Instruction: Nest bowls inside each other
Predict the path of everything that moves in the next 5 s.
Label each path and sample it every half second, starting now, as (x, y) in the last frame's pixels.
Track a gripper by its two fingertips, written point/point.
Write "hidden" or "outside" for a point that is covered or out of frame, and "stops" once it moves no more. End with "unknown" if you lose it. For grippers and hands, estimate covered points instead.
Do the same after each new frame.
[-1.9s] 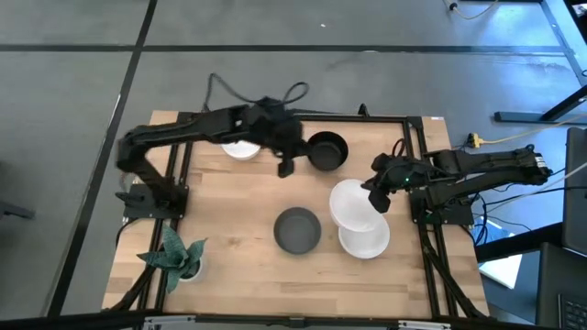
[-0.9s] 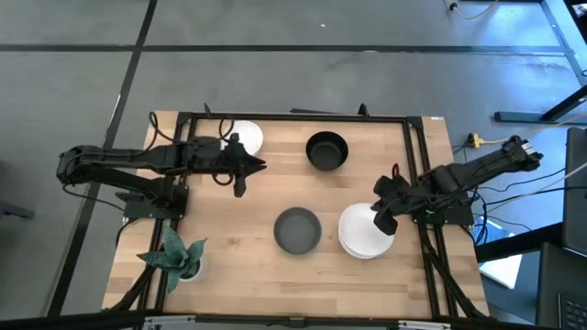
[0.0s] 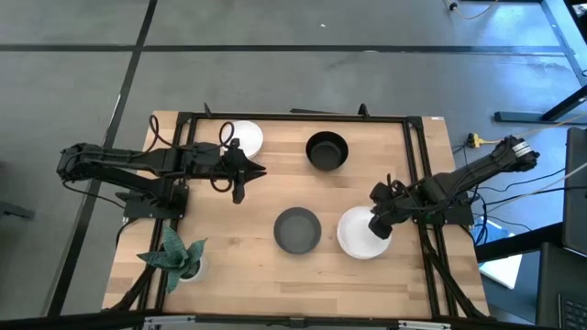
robot's left gripper: (265, 169)/(266, 173) (265, 169)/(266, 172) (265, 169)/(265, 172) (250, 164)/(251, 167) (246, 157)/(247, 160) (244, 150)/(248, 154) (245, 147)/(251, 153) (250, 145)/(256, 152) (250, 150)/(256, 157) (248, 153)/(253, 160) (248, 154)/(253, 160)
robot's right gripper: (372, 212)/(372, 212) (363, 214)/(364, 212) (357, 216)/(361, 208) (355, 197)/(360, 188) (354, 193)/(359, 185) (354, 194)/(359, 186) (354, 194)/(359, 186) (354, 192)/(359, 184) (351, 190)/(356, 182) (349, 189)/(354, 182) (348, 187)/(352, 180)

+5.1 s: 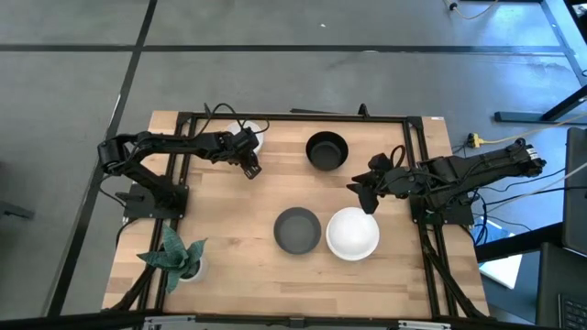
white bowl: (242, 140) (237, 142) (250, 141) (279, 153) (295, 165) (299, 169) (302, 172) (305, 172) stops
robot's left gripper: (248, 155)/(252, 160) (250, 158)/(251, 158) (259, 157)/(259, 157) (289, 167)/(289, 167) (303, 198)/(303, 198) (306, 200)/(306, 200) (304, 196)/(304, 196) (309, 193)/(309, 193) stops
robot's right gripper: (347, 187)/(352, 180) (347, 187)/(352, 180) (348, 187)/(353, 180) (353, 183)/(358, 175) (363, 180)/(368, 172) (356, 190)/(360, 183) (341, 182)/(346, 176) (327, 177)/(333, 172) (326, 168)/(332, 164) (323, 168)/(329, 164) (324, 165)/(326, 164)

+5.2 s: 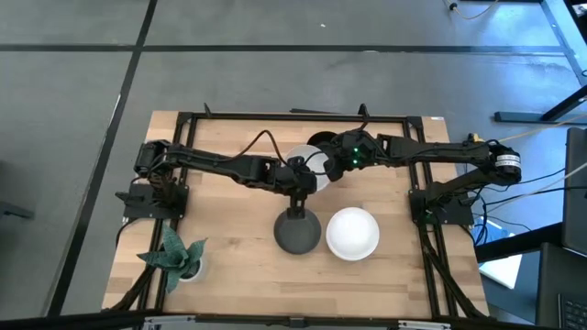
white bowl: (307, 169) (311, 170) (314, 175) (322, 186) (336, 199) (349, 213) (353, 222) (356, 228) (356, 232) (353, 235) (352, 236)
robot's left gripper: (312, 191)/(312, 191) (323, 188)/(323, 193) (323, 186)/(324, 194) (322, 179)/(322, 188) (297, 164)/(298, 173) (274, 162)/(276, 170) stops
robot's right gripper: (326, 164)/(326, 164) (326, 166)/(326, 166) (327, 167)/(327, 167) (328, 170)/(329, 170) (341, 165)/(341, 164) (358, 193)/(359, 193) (365, 209)/(366, 209) (369, 212)/(370, 211) (371, 216)/(371, 216) (366, 217)/(368, 215) (354, 209)/(358, 203)

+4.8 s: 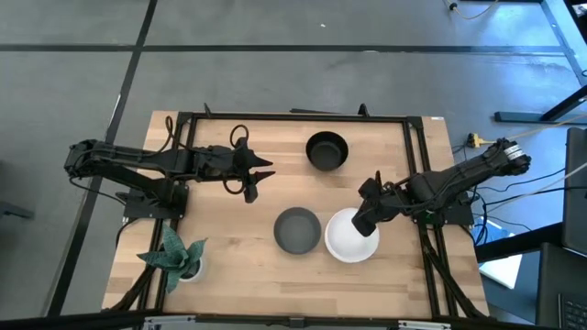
gray bowl: (297, 230) (297, 230) (297, 230) (297, 230) (297, 230) (297, 230) (289, 232) (287, 231) (293, 224) (303, 218) (320, 218)
robot's left gripper: (273, 164)/(275, 172) (275, 181)/(276, 189) (280, 204)/(281, 211) (285, 207)/(286, 214) (280, 209)/(282, 215) (280, 213)/(281, 219) (280, 214)/(281, 216) (282, 209)/(282, 209) (290, 204)/(290, 204) (300, 192)/(300, 192) (322, 190)/(322, 190)
robot's right gripper: (359, 214)/(363, 210) (349, 190)/(354, 184) (350, 190)/(354, 184) (350, 191)/(355, 184) (351, 191)/(356, 184) (352, 191)/(357, 184) (352, 191)/(357, 184) (354, 190)/(358, 184) (363, 186)/(368, 179) (376, 184)/(381, 178) (376, 184)/(380, 178)

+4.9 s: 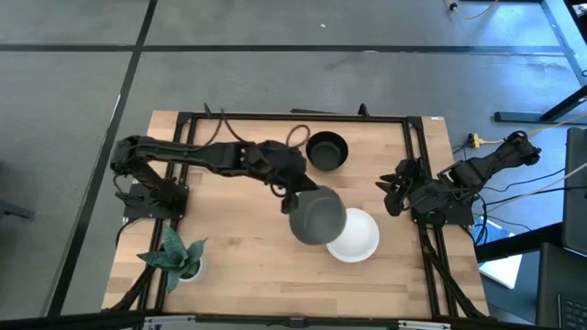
gray bowl: (317, 215) (331, 228) (342, 236) stops
robot's left gripper: (317, 187)/(317, 187) (340, 201)/(340, 201) (347, 210)/(347, 210) (341, 207)/(341, 208) (344, 205)/(344, 209) (343, 191)/(343, 196) (314, 170)/(314, 174) (275, 163)/(275, 167) (271, 165)/(272, 169) stops
robot's right gripper: (377, 184)/(380, 179) (376, 184)/(380, 179) (376, 186)/(379, 180) (375, 186)/(379, 180) (375, 186)/(379, 181) (375, 186)/(379, 181) (375, 183)/(379, 178) (369, 165)/(374, 162) (353, 154)/(358, 150) (350, 147)/(355, 145) (343, 149)/(348, 146)

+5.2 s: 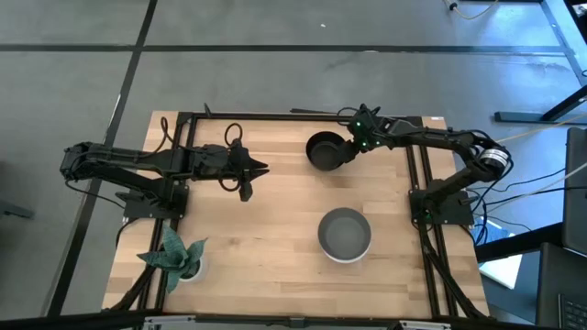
black bowl: (327, 151) (327, 151) (327, 151) (326, 151) (325, 151) (324, 150) (323, 148) (331, 162) (339, 191) (339, 221) (343, 228)
robot's right gripper: (344, 149)/(349, 146) (344, 149)/(349, 146) (343, 151)/(348, 148) (344, 151)/(349, 149) (341, 156)/(346, 154) (341, 154)/(341, 154) (334, 144)/(334, 144) (337, 139)/(337, 139) (350, 173)/(350, 172) (345, 201)/(345, 201) (351, 207)/(351, 207)

